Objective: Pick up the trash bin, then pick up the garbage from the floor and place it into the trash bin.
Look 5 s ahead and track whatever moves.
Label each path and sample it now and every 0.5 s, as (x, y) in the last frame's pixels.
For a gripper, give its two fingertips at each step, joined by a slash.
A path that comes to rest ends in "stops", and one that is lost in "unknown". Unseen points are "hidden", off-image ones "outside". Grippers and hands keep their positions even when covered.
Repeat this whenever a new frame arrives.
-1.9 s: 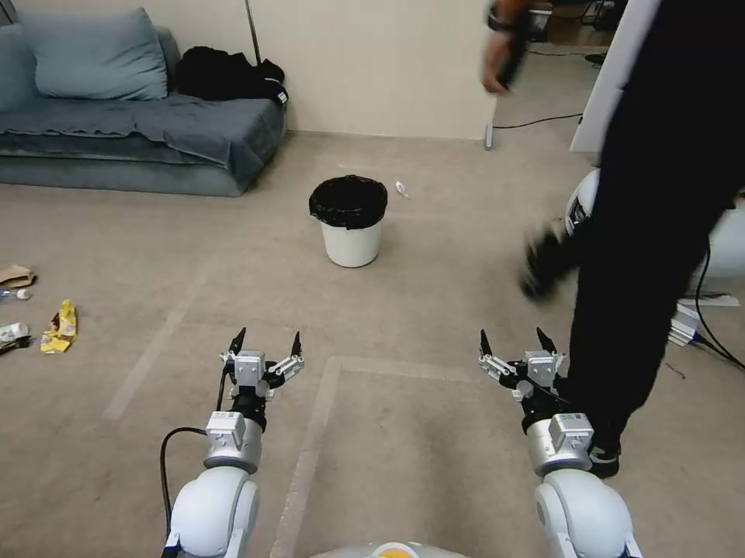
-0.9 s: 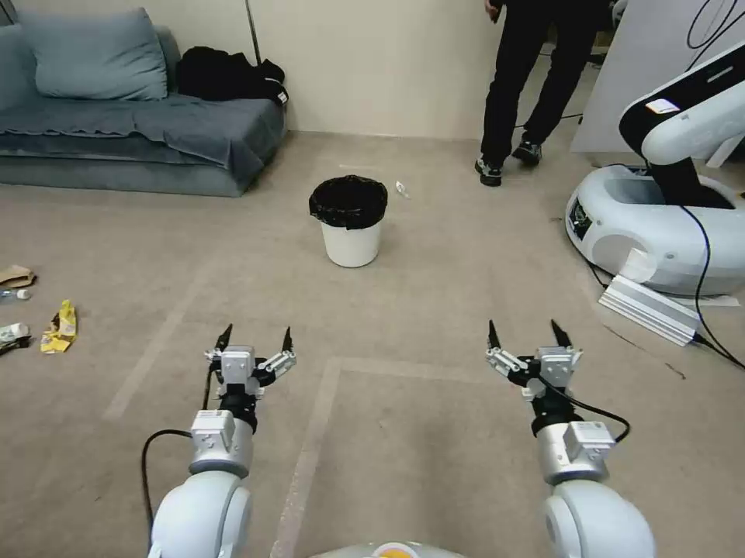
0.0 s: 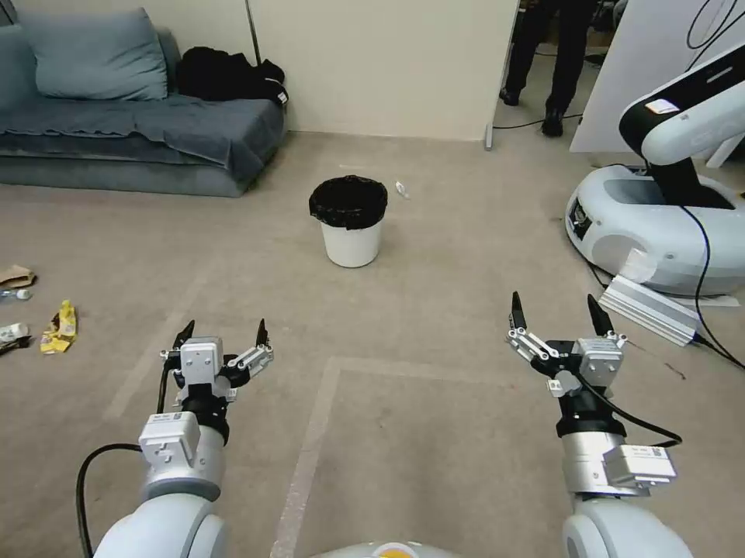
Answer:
white trash bin with black liner: (349, 220) (349, 220) (346, 237) (344, 259) (341, 287) (337, 330) (333, 372) (328, 415) stops
small crumpled white wrapper: (402, 189) (402, 189) (402, 201) (404, 215) (406, 234) (410, 258) (413, 282) (417, 306) stops
yellow snack bag: (61, 328) (61, 328) (35, 358) (20, 377) hidden hidden hidden hidden hidden hidden hidden
robot's left gripper: (194, 324)/(263, 321) (196, 326)/(265, 323) (197, 327)/(266, 325) (197, 326)/(266, 324) (197, 325)/(267, 322) (203, 327)/(271, 324) (204, 327)/(273, 324) (205, 328)/(273, 326) (222, 349)/(285, 347) (236, 366)/(294, 365) (235, 385)/(289, 382)
robot's right gripper: (588, 298)/(516, 296) (584, 300)/(513, 297) (586, 298)/(515, 296) (587, 298)/(515, 295) (584, 297)/(512, 296) (582, 298)/(510, 297) (576, 297)/(505, 298) (573, 292)/(501, 296) (582, 290)/(508, 294) (578, 292)/(504, 298) (570, 297)/(497, 304)

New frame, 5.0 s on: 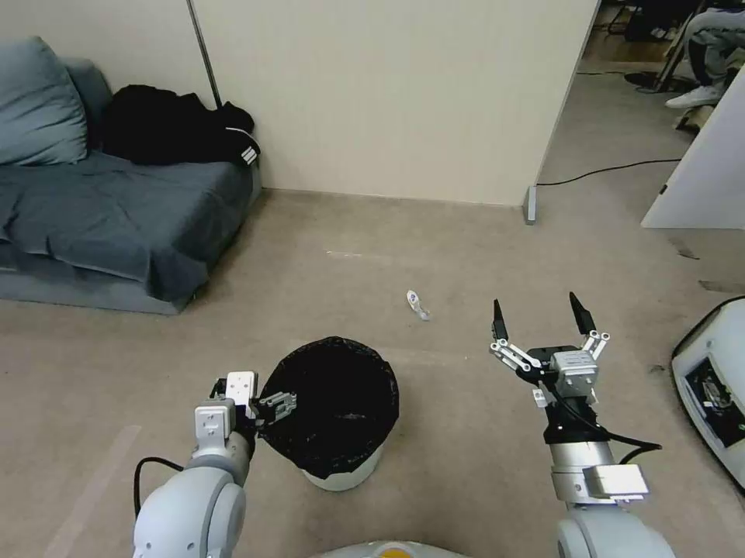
white trash bin with black liner: (328, 415) (330, 416) (332, 417) (332, 416) (320, 392) (313, 381) (305, 380) (303, 377) (298, 370) (298, 369) (295, 374)
small crumpled white wrapper: (417, 306) (417, 306) (417, 306) (417, 306) (417, 306) (417, 306) (417, 306) (417, 311) (418, 340) (421, 369) (421, 369)
robot's left gripper: (235, 385)/(289, 382) (246, 400)/(291, 396) (268, 409)/(285, 407) (273, 414)/(276, 414) (256, 371)/(256, 371) (243, 355)/(244, 355) (234, 356)/(235, 356) (233, 354)/(234, 354) (227, 348)/(228, 348) stops
robot's right gripper: (570, 297)/(497, 304) (568, 300)/(495, 308) (565, 299)/(492, 308) (573, 291)/(497, 301) (587, 287)/(510, 289) (574, 294)/(500, 297) (562, 298)/(490, 304) (559, 298)/(488, 305) (555, 302)/(485, 310) (554, 298)/(482, 307) (541, 293)/(472, 306)

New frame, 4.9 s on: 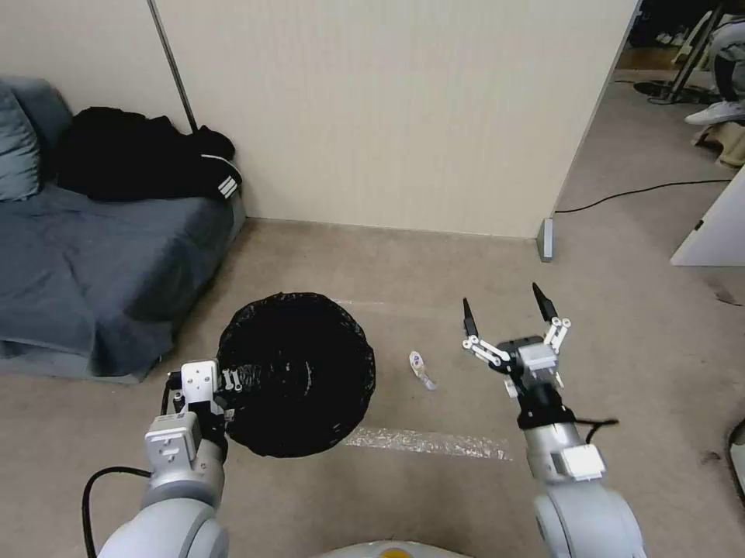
white trash bin with black liner: (296, 374) (290, 374) (289, 382) (290, 388) (291, 394) (292, 399) (292, 401) (294, 403) (297, 403) (300, 403) (303, 403)
small crumpled white wrapper: (421, 369) (421, 369) (421, 369) (421, 369) (421, 369) (421, 369) (421, 369) (421, 369) (426, 358) (433, 344) (377, 352)
robot's left gripper: (226, 350)/(227, 350) (223, 351)/(224, 351) (218, 359)/(219, 359) (220, 366)/(221, 366) (222, 370)/(223, 370) (222, 375)/(223, 375) (222, 376)/(223, 376) (224, 378)/(225, 378) (227, 376)/(228, 376) (231, 376)/(232, 376) (237, 378)/(238, 378)
robot's right gripper: (545, 295)/(475, 307) (482, 291)/(427, 306) (427, 339)/(388, 357) (431, 357)/(396, 375) (436, 358)/(403, 376) (441, 363)/(408, 379) (443, 369)/(413, 385) (432, 373)/(420, 380) (432, 380)/(432, 380) (434, 357)/(434, 357) (374, 290)/(374, 290)

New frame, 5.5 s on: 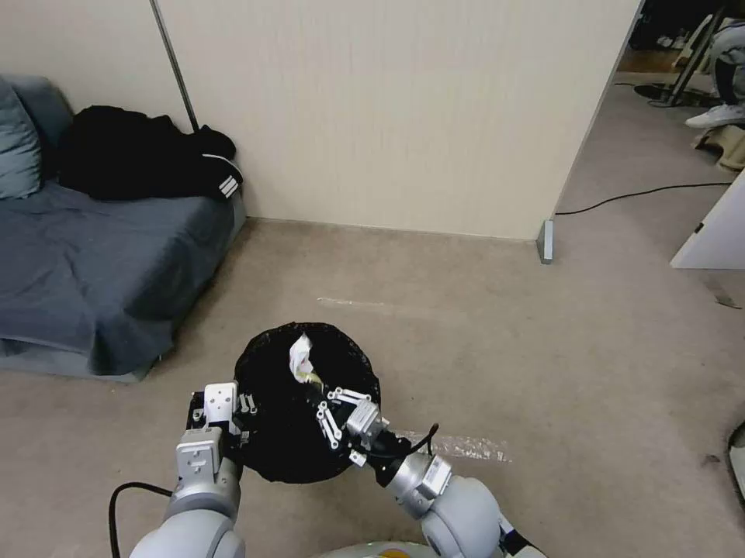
small crumpled white wrapper: (305, 364) (304, 372) hidden hidden (313, 412) (308, 408) (312, 406) stops
yellow snack bag: hidden hidden hidden hidden hidden hidden hidden hidden (4, 449) (60, 412) (155, 350)
robot's right gripper: (295, 385)/(295, 385) (305, 382)/(301, 387) (310, 369)/(281, 401) (313, 363)/(268, 416) (416, 270)/(359, 304) (487, 287)/(428, 306) (481, 297)/(425, 312) (474, 297)/(418, 313) (471, 294)/(415, 311) stops

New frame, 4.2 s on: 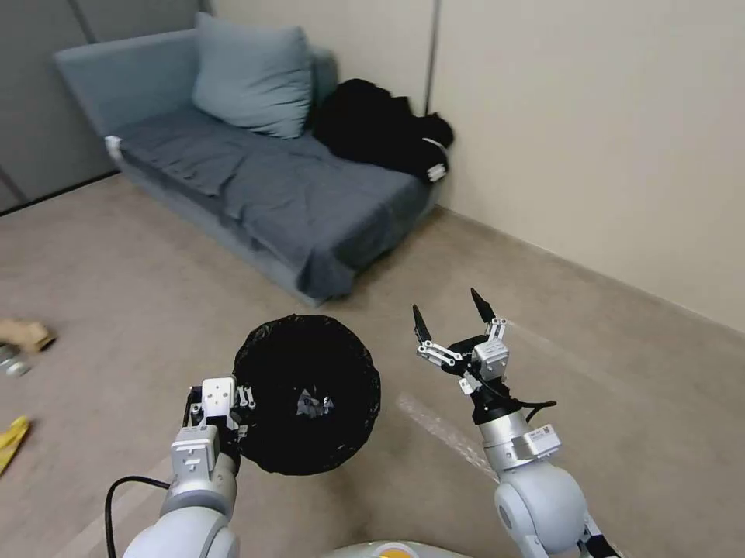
yellow snack bag: (4, 449) (98, 387) (193, 325) (267, 302) (347, 284) (381, 282) (385, 281) (385, 293) (385, 336) (386, 399) (387, 438)

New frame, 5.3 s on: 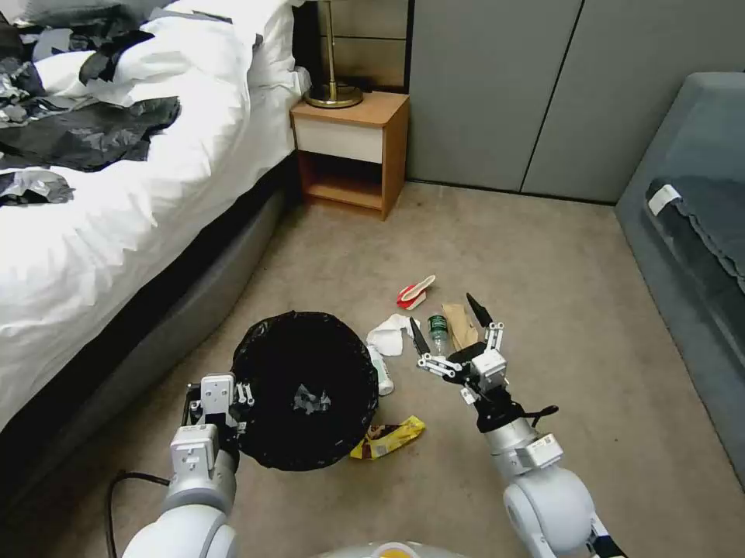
yellow snack bag: (387, 438) (387, 438) (387, 438) (387, 438) (387, 438) (388, 434) (390, 423) (399, 395) (426, 317) (388, 290) (327, 333)
robot's right gripper: (466, 299)/(412, 323) (435, 340)/(401, 380) (404, 402)/(393, 453) (392, 407)/(385, 455) (389, 413)/(382, 460) (386, 429)/(382, 454) (388, 439)/(388, 439) (391, 417)/(391, 417) (418, 325)/(418, 325) (375, 286)/(374, 286) (294, 370)/(294, 371)

